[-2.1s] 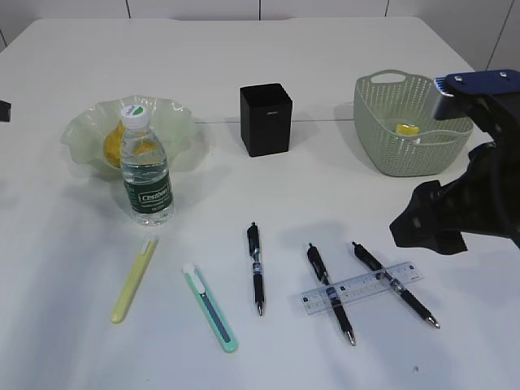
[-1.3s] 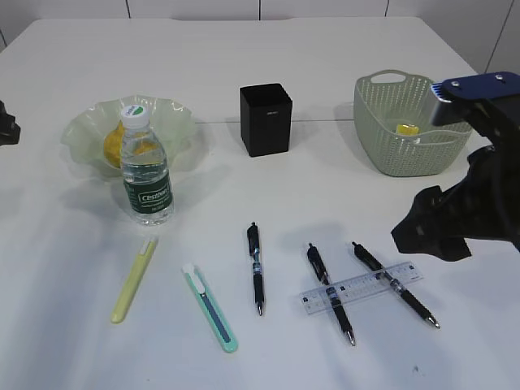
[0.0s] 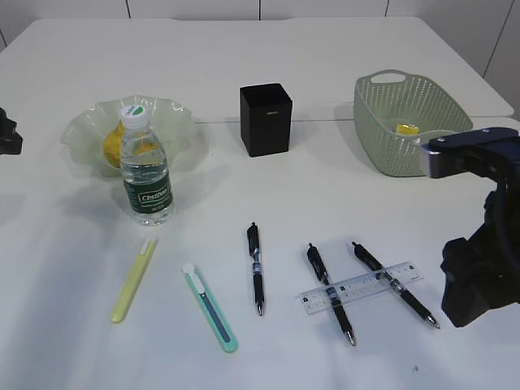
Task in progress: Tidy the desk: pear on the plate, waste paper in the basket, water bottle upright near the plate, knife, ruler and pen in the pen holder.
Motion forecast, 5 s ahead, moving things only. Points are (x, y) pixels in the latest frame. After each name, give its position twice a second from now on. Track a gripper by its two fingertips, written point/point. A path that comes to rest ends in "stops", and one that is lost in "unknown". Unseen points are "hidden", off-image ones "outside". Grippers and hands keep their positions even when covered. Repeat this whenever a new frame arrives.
robot's left gripper: outside/(15, 144) outside/(15, 149) outside/(15, 151) outside/(14, 155) outside/(13, 155) outside/(13, 156) stops
robot's right gripper: (458, 320)/(506, 297) (412, 256)/(460, 240) (371, 271)/(417, 255) (306, 240)/(352, 227) (238, 245)/(282, 227) (214, 222)/(259, 208) (200, 239)/(242, 224) (180, 258)/(221, 237) (171, 259)/(212, 239) (174, 271)/(215, 251) (174, 275)/(215, 256)

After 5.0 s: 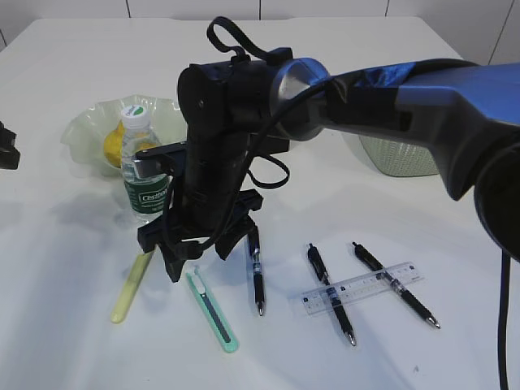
robot's right gripper: (174, 275)/(215, 256) (173, 291)/(214, 271) (176, 300)/(216, 277) (183, 296)/(222, 272) (196, 291)/(233, 266) (196, 291)/(233, 266) (181, 301)/(221, 276) (171, 301)/(212, 277) (171, 301)/(211, 278) (176, 303)/(214, 280) (185, 304)/(222, 280)

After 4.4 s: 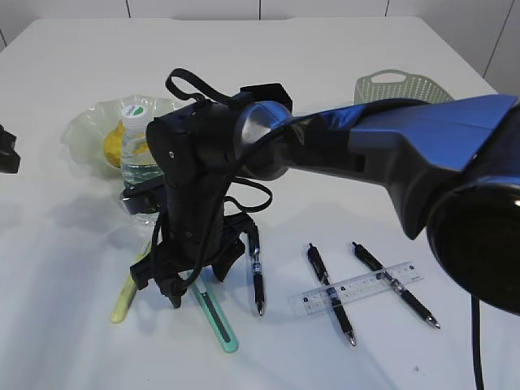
teal utility knife: (210, 307) (210, 307) (210, 307) (210, 307) (216, 305) (221, 302) (214, 276) (206, 259) (202, 239) (216, 206) (240, 181)
robot's right gripper: (175, 301)/(213, 278) (182, 305)/(219, 281) (188, 302)/(224, 278) (190, 301)/(225, 277) (201, 292)/(213, 284) (203, 292)/(212, 285) (192, 260)/(202, 255) (190, 243)/(200, 238) (186, 221)/(197, 217) (200, 188)/(211, 183) (227, 168)/(237, 163)

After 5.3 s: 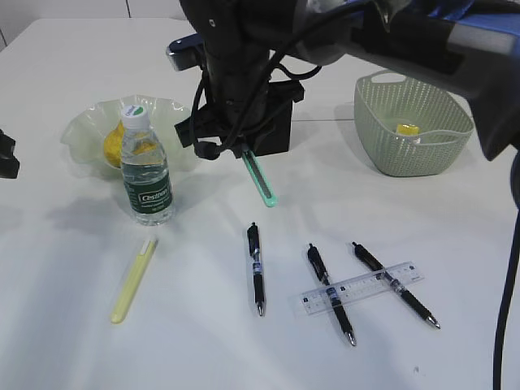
teal utility knife: (252, 165) (265, 128) (259, 110) (261, 94) (292, 63) (288, 53) (283, 42) (270, 40) (266, 45) (264, 51) (262, 71)
robot's right gripper: (237, 152)/(247, 147) (254, 114)/(264, 110) (246, 93)/(256, 90) (247, 76)/(257, 73) (280, 44)/(289, 41) (275, 18)/(284, 15) (276, 15)/(284, 13) (263, 18)/(272, 15) (261, 17)/(269, 14) (260, 39)/(267, 37) (258, 45)/(268, 42)

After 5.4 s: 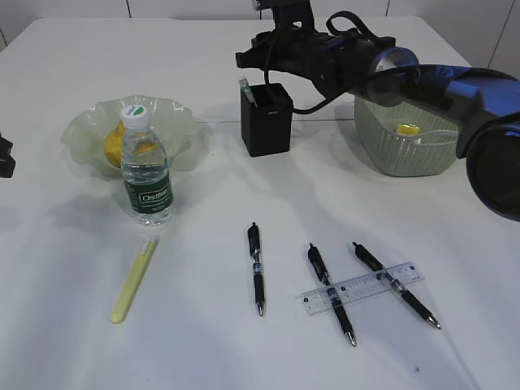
robot's left gripper: outside/(7, 168) outside/(7, 169) outside/(10, 172) (1, 170)/(39, 173) (5, 171)/(42, 173) (6, 171)/(43, 172) (6, 172)/(44, 173) (6, 172)/(44, 173) (6, 175)/(44, 176) (7, 185)/(45, 185) (7, 208)/(45, 206)
robot's right gripper: (257, 45)/(269, 42) (264, 54)/(276, 51) (273, 33)/(285, 30) (283, 10)/(296, 6) outside outside outside outside (288, 32)/(302, 24) (308, 72)/(322, 65) (330, 97)/(345, 90)

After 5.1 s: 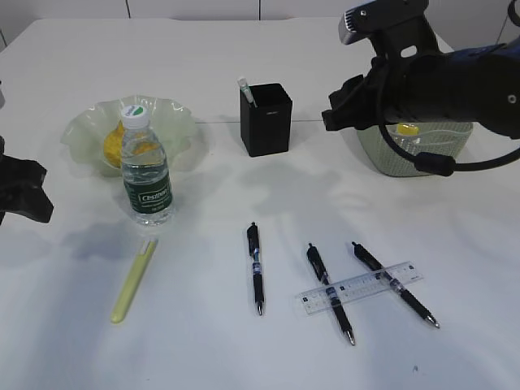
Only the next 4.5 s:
robot's left gripper: (7, 215)/(46, 212) (52, 229)/(89, 230) (75, 248)/(113, 251) (82, 275)/(118, 278) (95, 269)/(130, 273) (100, 287)/(135, 293) (104, 286)/(138, 291) (106, 299)/(140, 304) stops
robot's right gripper: (334, 102)/(349, 95) (347, 115)/(361, 108) (360, 121)/(375, 114) (359, 123)/(375, 116) (359, 123)/(375, 116) (359, 123)/(375, 116) (359, 123)/(375, 116) (359, 123)/(375, 116) (359, 122)/(374, 116) (358, 119)/(373, 112)

